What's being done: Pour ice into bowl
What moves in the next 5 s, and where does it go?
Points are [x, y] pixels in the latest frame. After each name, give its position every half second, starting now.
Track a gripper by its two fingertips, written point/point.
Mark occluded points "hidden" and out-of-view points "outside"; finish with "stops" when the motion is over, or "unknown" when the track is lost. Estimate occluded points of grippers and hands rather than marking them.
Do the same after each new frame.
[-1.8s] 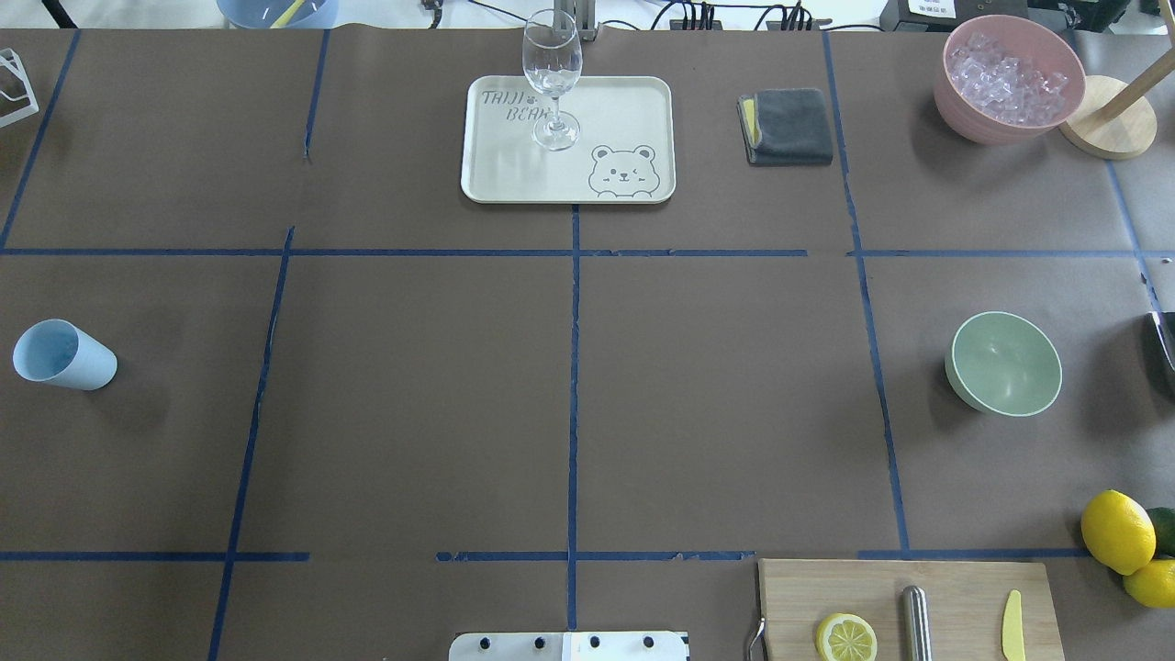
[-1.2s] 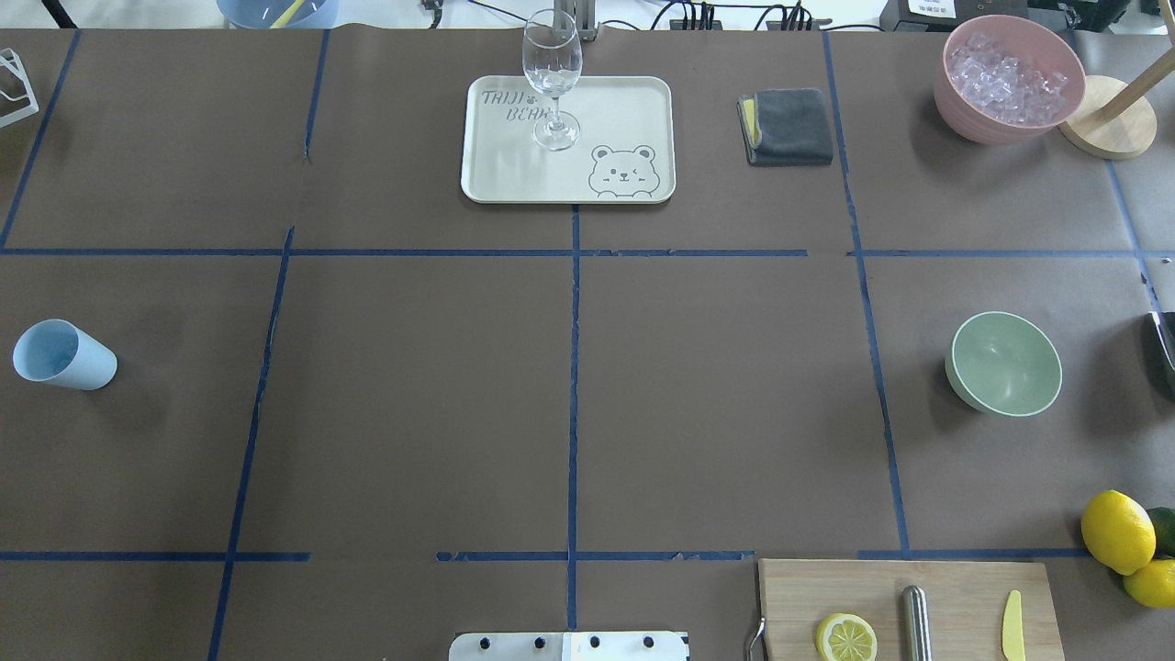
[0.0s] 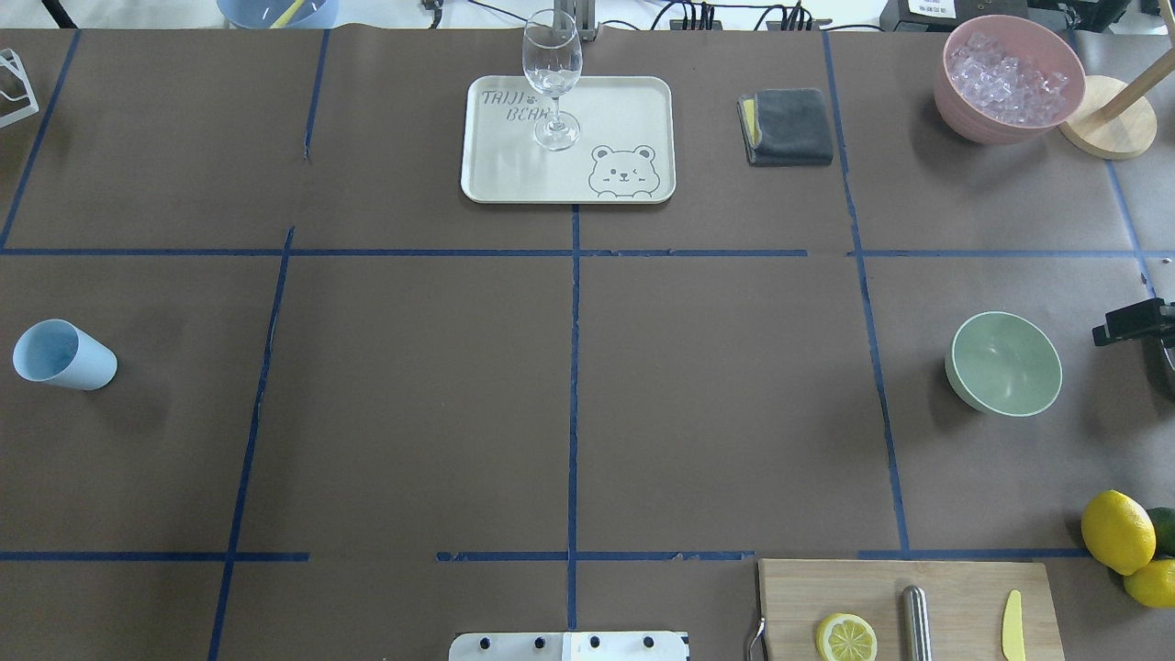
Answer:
green bowl: [1004, 364] [1004, 364] [1004, 364] [993, 364] [918, 353] [764, 336] [613, 353] [507, 367] [482, 373] stops
robot's right gripper: [1098, 337]/[1163, 339] [1028, 378]/[1090, 380] [1007, 374]/[1064, 377] [1027, 377]/[1034, 378] [980, 356]/[984, 356] [770, 368]/[774, 370] [606, 391]/[610, 393] [552, 394]/[556, 396] [524, 399]/[528, 401] [512, 395]/[532, 405] [499, 355]/[560, 387]

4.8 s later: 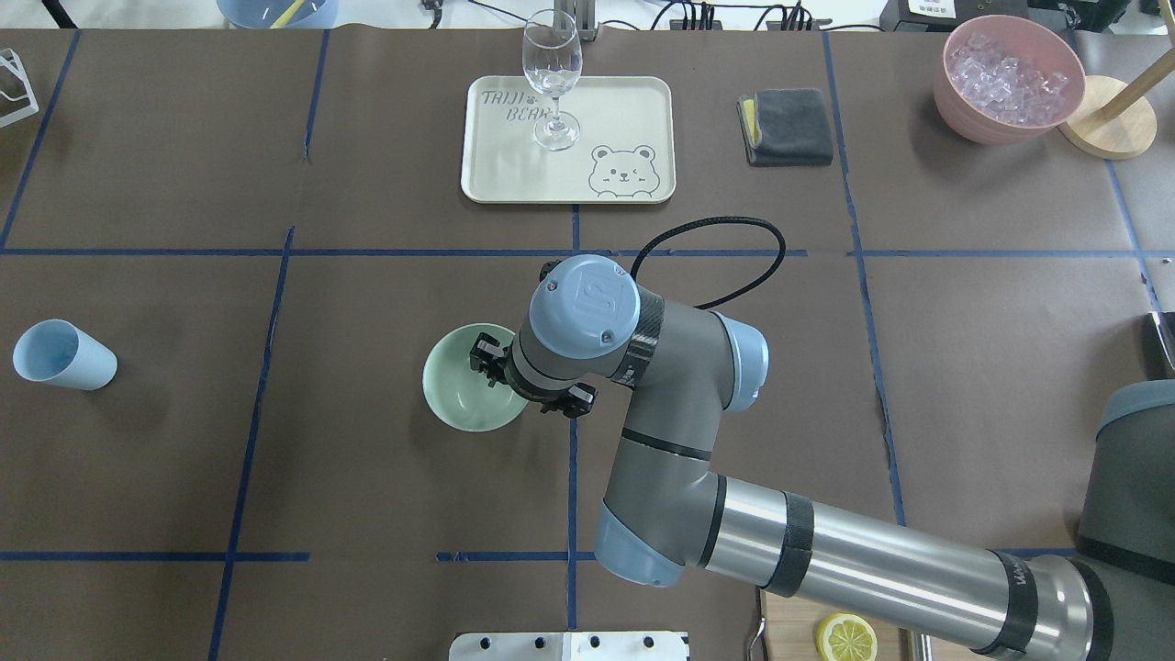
robot's left gripper: outside outside outside/[18, 319] outside/[32, 354] outside/[19, 366] outside/[42, 397] outside/[41, 388] [12, 392]/[84, 393] [31, 388]/[103, 391] [33, 376]/[106, 377] [43, 352]/[115, 350]
robot's right gripper: [498, 379]/[543, 401] [573, 323]/[638, 360] [646, 332]/[712, 365] [648, 331]/[714, 364] [649, 334]/[717, 368] stops

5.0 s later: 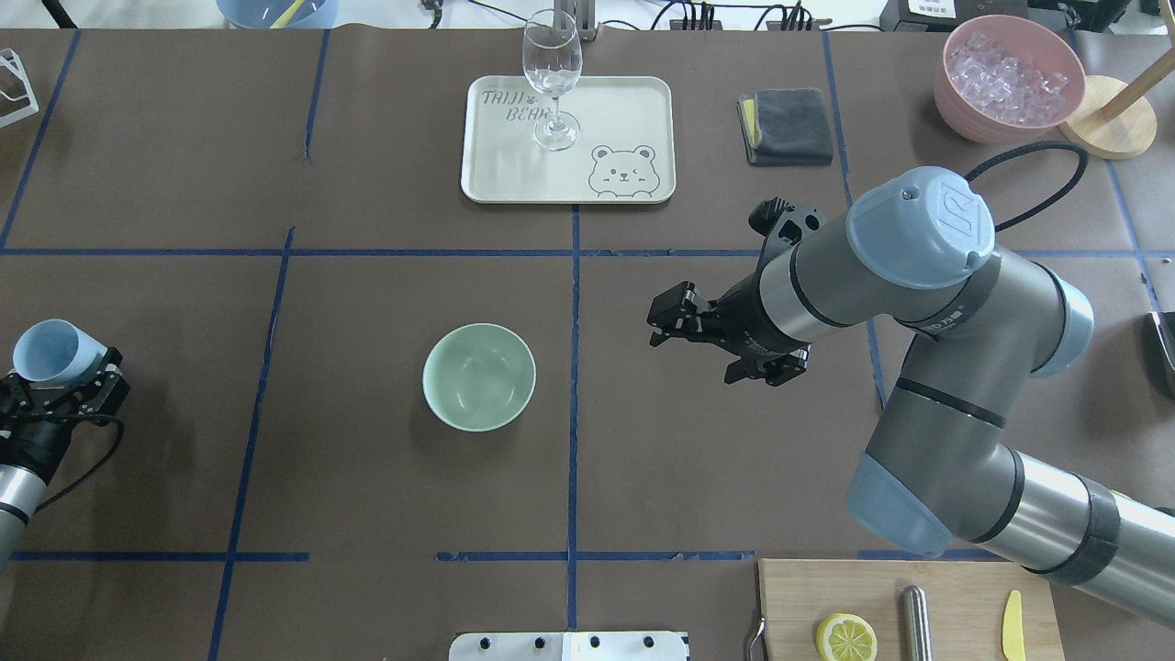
light blue cup: [64, 356] [61, 351] [64, 343] [111, 326] [266, 303] [347, 319] [398, 347] [414, 360] stops
clear ice cubes: hidden hidden hidden hidden [268, 316] [340, 332] hidden hidden hidden [484, 385] [481, 386]
robot's left gripper: [43, 352]/[114, 351] [40, 344]/[112, 341] [49, 336]/[107, 334] [101, 316]/[154, 322] [260, 278]/[310, 304] [331, 283]/[366, 322] [396, 309]/[414, 349] [419, 327]/[417, 367] [438, 328]/[420, 367] [437, 332]/[412, 369] [430, 332]/[416, 372]
robot's right gripper: [656, 340]/[724, 374] [654, 340]/[722, 373] [653, 339]/[721, 373] [653, 340]/[722, 373] [675, 340]/[743, 374] [705, 338]/[772, 373] [712, 339]/[779, 374] [710, 329]/[777, 365] [721, 329]/[787, 365] stops

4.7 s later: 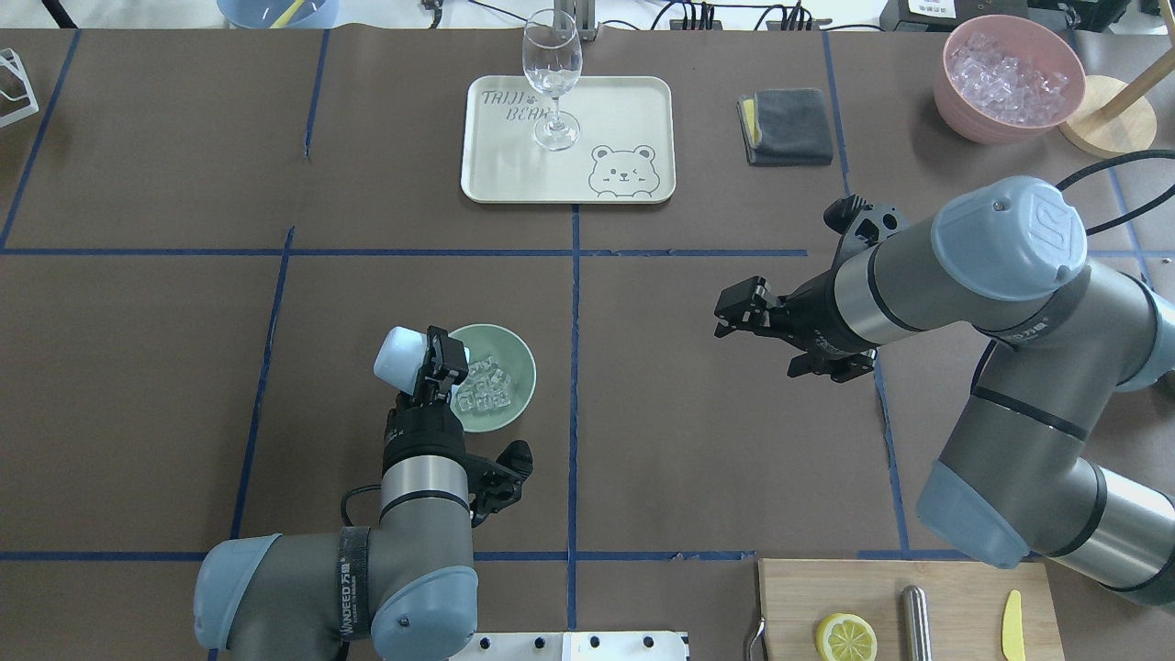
light blue cup: [413, 364] [409, 372] [384, 361] [338, 337] [237, 317] [163, 324] [94, 336] [66, 347] [70, 354] stops
robot's left gripper: [436, 331]/[413, 368] [420, 336]/[417, 379] [361, 348]/[402, 378] [303, 335]/[361, 344] [219, 317]/[278, 315] [121, 322]/[177, 317] [60, 328]/[114, 322] [51, 339]/[104, 332] [57, 346]/[109, 340] [47, 355]/[121, 347] [24, 353]/[98, 344]
robot's right gripper: [720, 331]/[787, 367] [718, 332]/[785, 368] [715, 331]/[782, 367] [711, 329]/[778, 364] [711, 325]/[777, 360] [710, 326]/[777, 360] [706, 331]/[773, 365] [699, 339]/[766, 371] stops

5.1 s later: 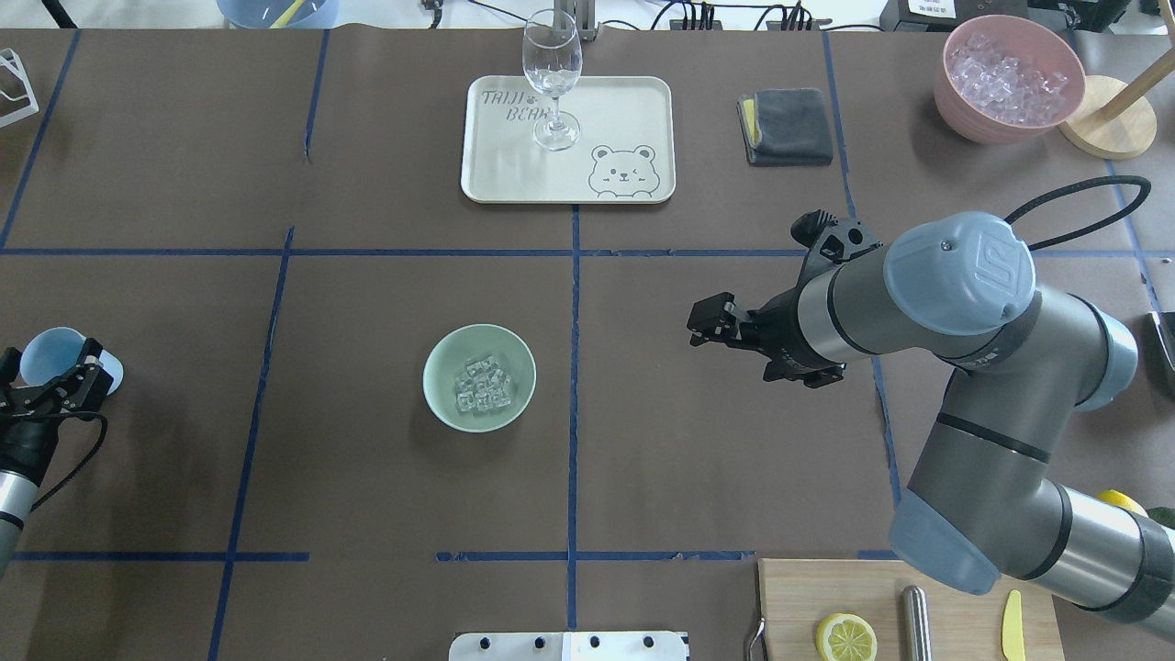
green bowl: [479, 376] [479, 376] [479, 376] [479, 376] [479, 376] [479, 376] [479, 376] [479, 376] [479, 376] [478, 381] [561, 366]
clear ice cubes: [483, 384] [483, 384] [483, 384] [483, 384] [483, 384] [483, 384] [483, 384] [483, 384] [483, 384] [483, 389] [561, 377]
robot's left gripper: [19, 349]/[93, 341] outside/[74, 326] outside/[43, 317] outside outside outside outside stops
robot's right gripper: [696, 339]/[763, 371] [697, 340]/[763, 371] [689, 348]/[756, 379] [657, 373]/[725, 401] [632, 382]/[701, 409] [593, 383]/[662, 409] [526, 365]/[594, 389] [486, 370]/[554, 389] [501, 390]/[559, 401] [524, 400]/[534, 402] [587, 379]/[591, 380]

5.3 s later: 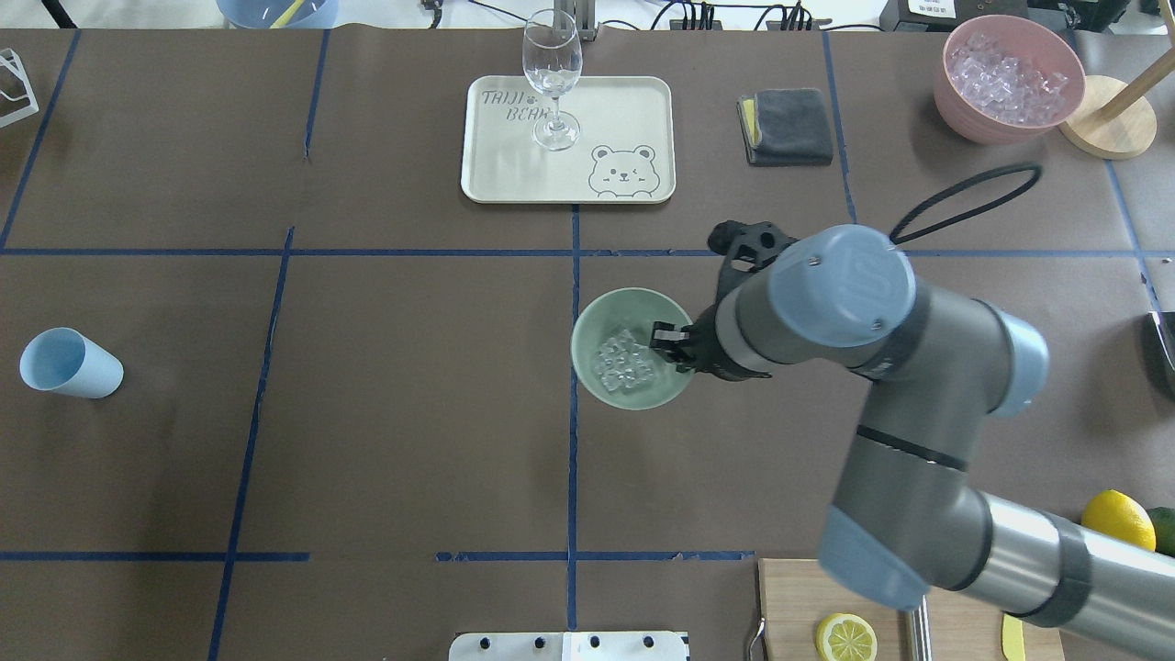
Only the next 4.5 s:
green bowl: [632, 349] [832, 352] [943, 366] [959, 378] stops
clear ice cubes: [626, 362] [816, 364] [923, 379] [939, 390] stops
robot's right gripper: [683, 365]/[687, 366] [887, 358]/[891, 359] [976, 380]/[980, 380] [992, 392]/[996, 393] [991, 379]/[1021, 387] [1081, 318]/[1143, 329] outside outside outside outside

